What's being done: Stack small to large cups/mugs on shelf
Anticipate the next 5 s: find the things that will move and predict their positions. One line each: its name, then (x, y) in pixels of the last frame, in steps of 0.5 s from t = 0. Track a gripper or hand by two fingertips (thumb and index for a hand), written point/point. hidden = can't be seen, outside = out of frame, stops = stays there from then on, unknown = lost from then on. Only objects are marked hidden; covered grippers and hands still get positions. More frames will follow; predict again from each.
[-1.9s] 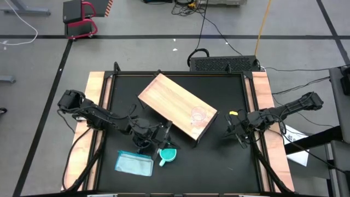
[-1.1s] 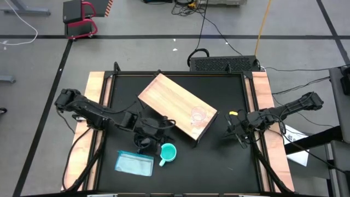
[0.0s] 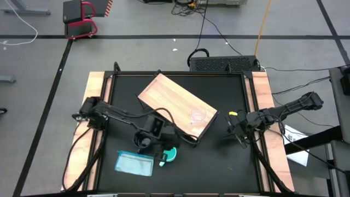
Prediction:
left gripper: (167, 150)/(168, 147) (167, 150)/(169, 146) (165, 151)/(167, 146) (163, 152)/(166, 147) (162, 153)/(166, 147) (161, 153)/(165, 147) (161, 154)/(165, 147) (161, 154)/(165, 147) (160, 154)/(164, 148) stops

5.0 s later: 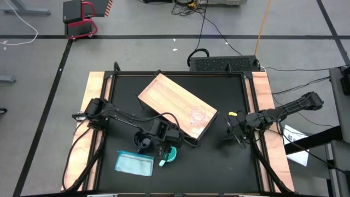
teal mug: (168, 154) (168, 154) (168, 154) (167, 154) (167, 155) (166, 154) (165, 150) (161, 147) (160, 145) (159, 144) (156, 140)
left gripper: (158, 156)/(163, 149) (158, 157)/(164, 150) (158, 156)/(163, 151) (160, 154)/(163, 151) (160, 154)/(162, 151) (159, 153)/(161, 150) (157, 150)/(159, 147) (153, 146)/(155, 143) (152, 144)/(154, 142) (151, 143)/(153, 140) (148, 138)/(150, 135)

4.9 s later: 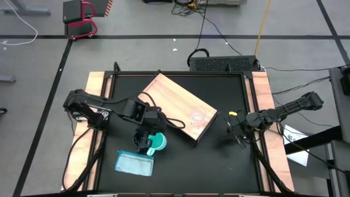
teal mug: (157, 142) (153, 133) (154, 129) (154, 129) (155, 124) (156, 123) (156, 123) (157, 120) (162, 116) (169, 112) (172, 109)
left gripper: (149, 140)/(151, 137) (145, 130)/(148, 127) (147, 126)/(149, 123) (147, 126)/(149, 124) (147, 121)/(149, 118) (148, 120)/(150, 117) (149, 120)/(151, 117) (149, 116)/(152, 114) (154, 113)/(156, 110) (161, 110)/(163, 107) (164, 106)/(166, 103)

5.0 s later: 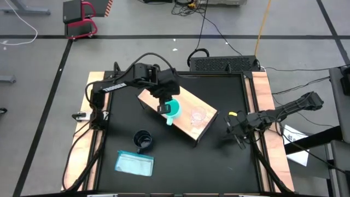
human hand: outside outside outside outside outside outside (332, 9)/(335, 13) (283, 12)/(285, 15) outside (159, 7)/(161, 9) outside

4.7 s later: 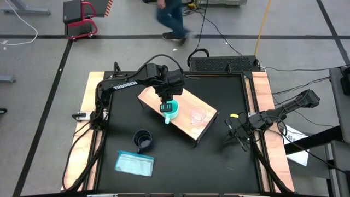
red and black step stool: (80, 20) (80, 20) (80, 20) (80, 20) (79, 20) (78, 21) (77, 20) (74, 13) (70, 4) hidden hidden
left gripper: (163, 107)/(165, 104) (163, 107)/(165, 104) (163, 106)/(166, 104) (164, 106)/(166, 103) (163, 107)/(166, 102) (162, 108)/(165, 101) (161, 107)/(164, 99) (160, 101)/(162, 93) (157, 96)/(159, 87) stops
human hand: (159, 7)/(161, 9) outside outside outside outside (78, 11)/(80, 14) (79, 15)/(81, 18) (75, 13)/(78, 16) (74, 12)/(77, 15) outside outside

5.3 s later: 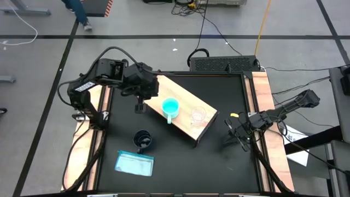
left gripper: (156, 96)/(157, 88) (148, 95)/(149, 91) (145, 106)/(146, 103) (144, 115)/(144, 113) (140, 123)/(140, 122) (140, 126)/(140, 124) (140, 129)/(140, 127) stops
right gripper: (223, 144)/(222, 142) (223, 144)/(222, 142) (223, 144)/(222, 142) (223, 144)/(222, 142) (223, 144)/(222, 142) (223, 144)/(222, 142) (224, 143)/(222, 141) (223, 138)/(222, 136) stops

